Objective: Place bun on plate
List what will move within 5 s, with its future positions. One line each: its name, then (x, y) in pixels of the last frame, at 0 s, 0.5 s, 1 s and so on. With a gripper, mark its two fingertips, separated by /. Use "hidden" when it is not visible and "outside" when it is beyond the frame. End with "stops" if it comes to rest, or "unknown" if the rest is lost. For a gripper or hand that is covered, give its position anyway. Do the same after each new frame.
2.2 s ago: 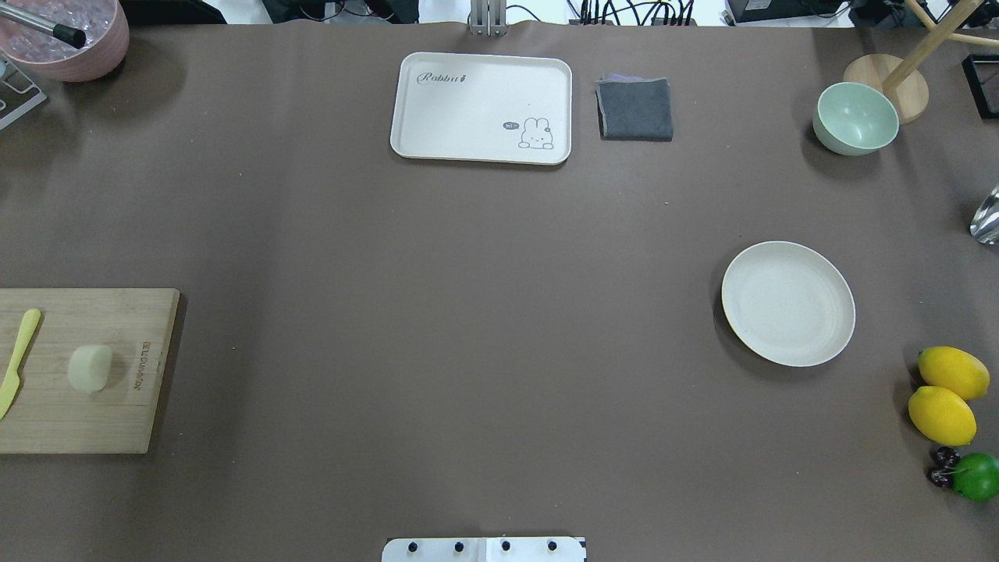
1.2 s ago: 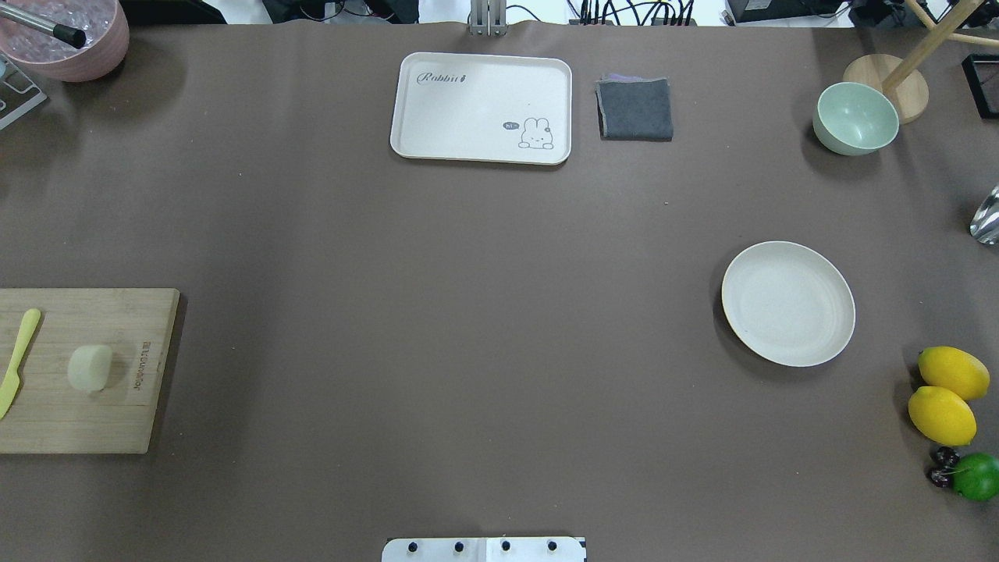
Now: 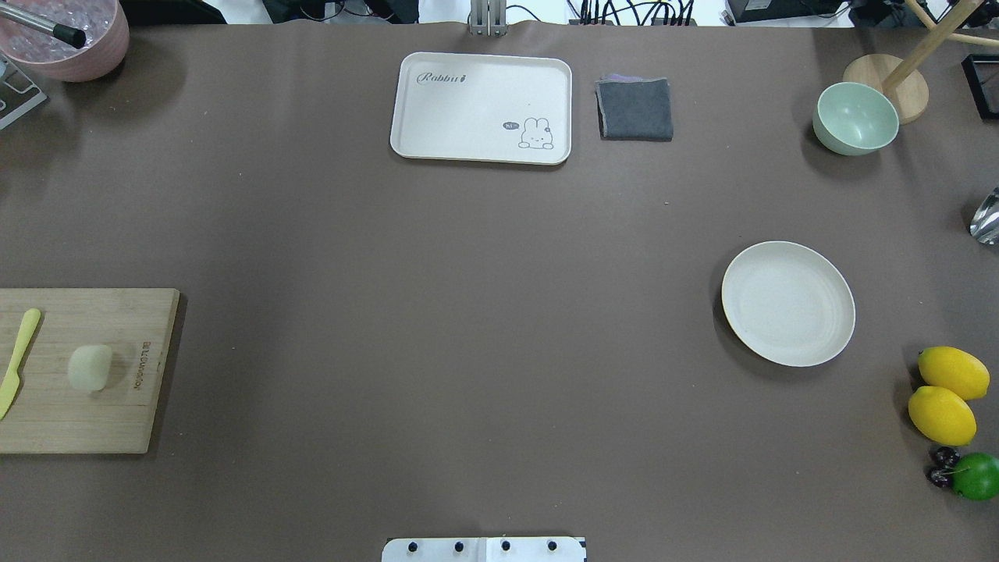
round white plate: (788, 303) (788, 303) (788, 303) (788, 303) (788, 303) (788, 303) (790, 305) (788, 308) (779, 310) (717, 286) (640, 254)
robot's right gripper: outside outside outside (923, 292)/(980, 297) (849, 295)/(897, 305) (838, 309)/(880, 316) (835, 318)/(868, 324) (830, 316)/(847, 320) (838, 318)/(840, 319) (811, 303)/(813, 303) (706, 269)/(708, 270)

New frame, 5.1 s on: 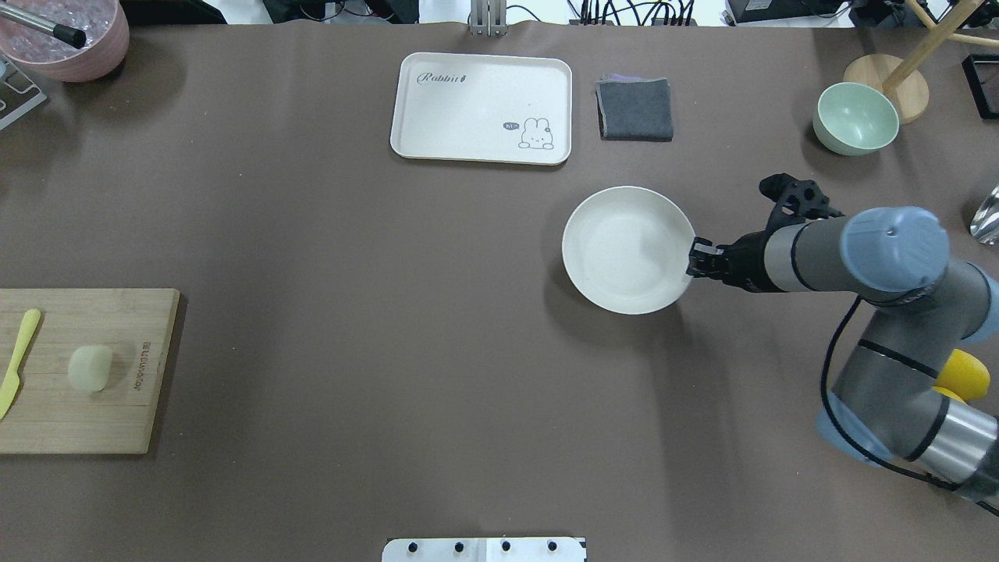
round white plate: (629, 250) (563, 282) (497, 314) (467, 329) stops
pale steamed bun: (89, 367) (89, 367) (89, 367) (89, 367) (89, 367) (89, 367) (90, 367) (98, 366) (152, 358) (288, 334) (423, 311)
robot's left gripper: outside outside outside outside (48, 245)/(100, 253) (45, 312)/(98, 323) (48, 355)/(92, 367) (82, 368)/(121, 378) (117, 363)/(123, 365) (252, 315)/(257, 315) (424, 307)/(428, 306)
robot's right gripper: (689, 268)/(691, 269) (573, 294)/(575, 295) (520, 336)/(543, 343) (566, 267)/(626, 285) (714, 191)/(781, 199) (895, 166)/(963, 166) (984, 172)/outside (996, 174)/outside (997, 173)/outside outside outside

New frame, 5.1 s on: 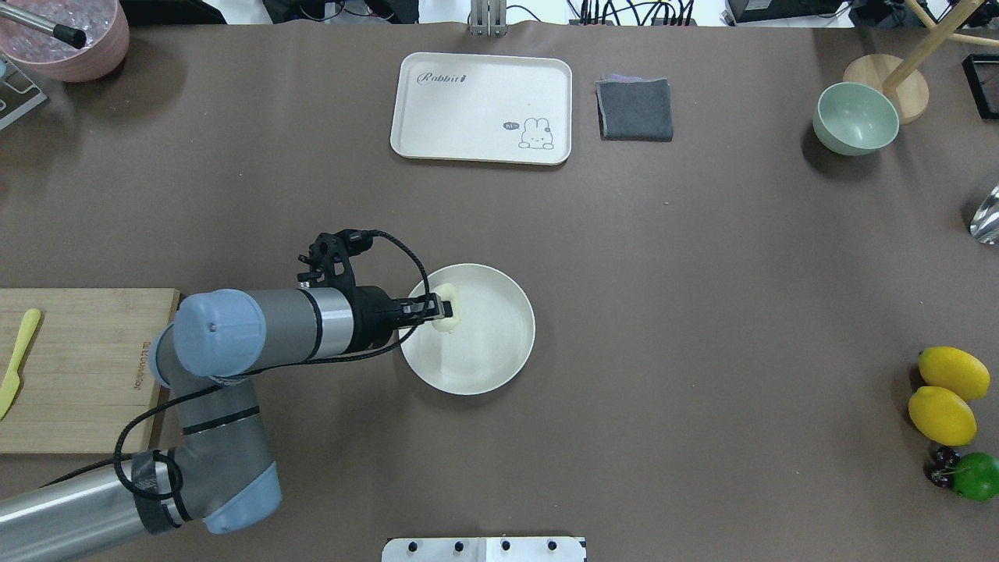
pale steamed bun: (442, 308) (473, 324) (481, 338) (485, 348) (474, 345) stops
robot's left gripper: (439, 310)/(443, 309) (453, 326)/(482, 319) (424, 312)/(479, 302) (277, 229)/(338, 228) (23, 136)/(82, 160) outside outside outside outside outside outside

